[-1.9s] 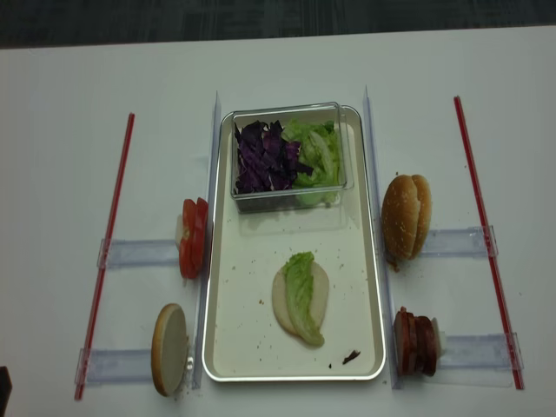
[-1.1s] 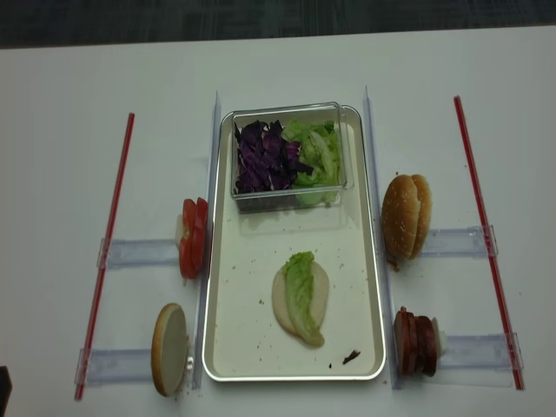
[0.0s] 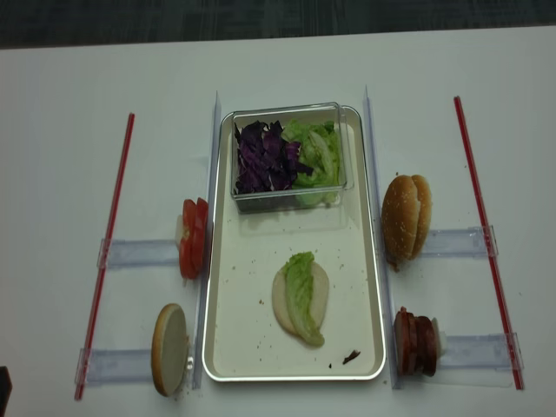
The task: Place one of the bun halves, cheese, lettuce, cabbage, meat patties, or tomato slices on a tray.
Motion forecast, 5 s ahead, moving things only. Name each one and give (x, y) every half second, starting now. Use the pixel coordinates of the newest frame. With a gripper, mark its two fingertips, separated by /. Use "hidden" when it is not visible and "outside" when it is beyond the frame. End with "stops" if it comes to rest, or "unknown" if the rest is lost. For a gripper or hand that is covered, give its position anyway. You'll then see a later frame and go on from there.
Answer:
black robot gripper: outside outside outside outside outside (26, 414)/(52, 405) (30, 379)/(57, 370) (37, 324)/(66, 316) (43, 272)/(73, 265) (49, 255)/(79, 252) (60, 250)/(89, 250)

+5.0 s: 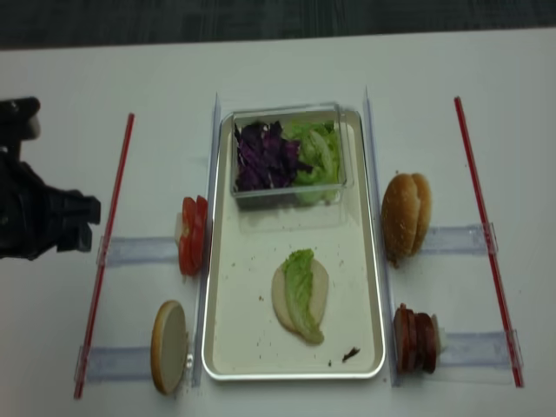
black robot gripper: (60, 250)/(89, 250) (68, 234)/(94, 240) (86, 230)/(111, 236) (110, 228)/(136, 233) (148, 225)/(172, 231) (180, 217)/(207, 223) (173, 227)/(217, 227) (173, 232)/(219, 230) (178, 232)/(221, 230) (182, 235)/(224, 235) (186, 241)/(226, 241)

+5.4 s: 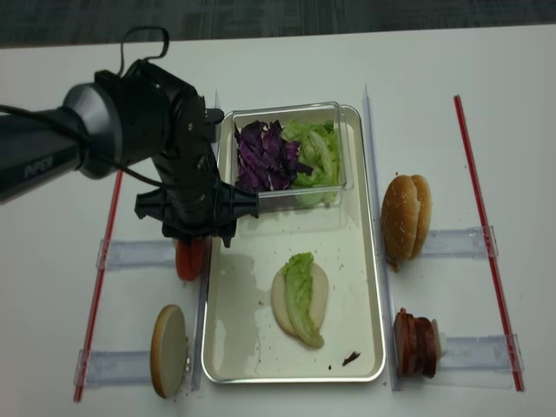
red tomato slice: (199, 236) (200, 236) (204, 237) (204, 237) (201, 238) (198, 239) (197, 238) (196, 235) (195, 229) (204, 226) (221, 236)
black robot gripper: (189, 245)/(228, 247) (191, 246)/(225, 248) (194, 244)/(219, 245) (198, 241)/(216, 243) (199, 241)/(211, 243) (197, 241)/(207, 242) (196, 240)/(205, 242) (194, 235)/(203, 237) (193, 228)/(202, 229) (203, 227)/(213, 230) (220, 239)/(229, 241)

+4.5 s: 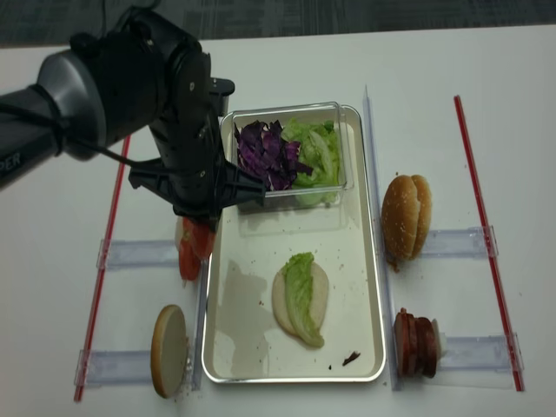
red tomato slice: (203, 226) (219, 235) (252, 259) (276, 267) (294, 272) (304, 277) (307, 278) (312, 271) (313, 284) (310, 287) (307, 286)
black robot gripper: (202, 227)/(213, 229) (219, 237)/(228, 240) (251, 265)/(260, 269) (272, 281)/(280, 285) (288, 286)/(296, 290) (299, 286)/(308, 288) (304, 278)/(314, 280) (308, 269)/(319, 271) (308, 283)/(319, 285) (306, 287)/(316, 289) (302, 286)/(313, 289)

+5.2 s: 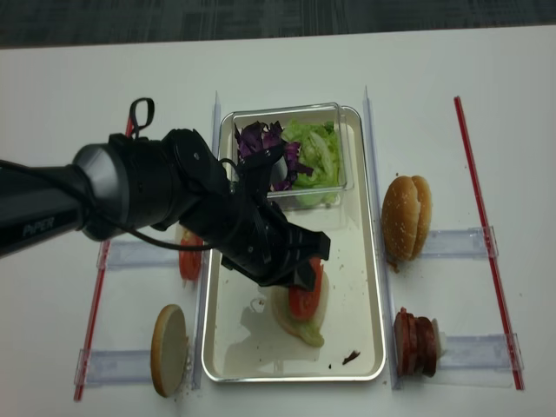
red tomato slice: (306, 287) (303, 293) (303, 295) (302, 296) (298, 296) stops
black robot gripper: (301, 287)/(312, 289) (300, 294)/(310, 297) (301, 295)/(311, 298) (294, 295)/(313, 299) (279, 297)/(306, 297) (273, 298)/(299, 299) (269, 291)/(294, 293) (265, 284)/(289, 287) (261, 276)/(283, 279) (251, 258)/(272, 265) (257, 234)/(281, 240)

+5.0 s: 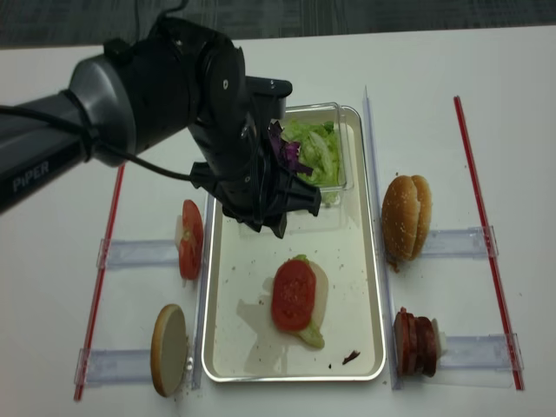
black robot gripper: (258, 232)/(281, 238) (256, 207)/(286, 214) (256, 187)/(291, 192) (244, 173)/(283, 179) (213, 152)/(254, 157) (161, 126)/(199, 128) (114, 111)/(151, 111) (87, 107)/(124, 107) (81, 103)/(119, 103) (76, 93)/(115, 93) (71, 80)/(111, 79)

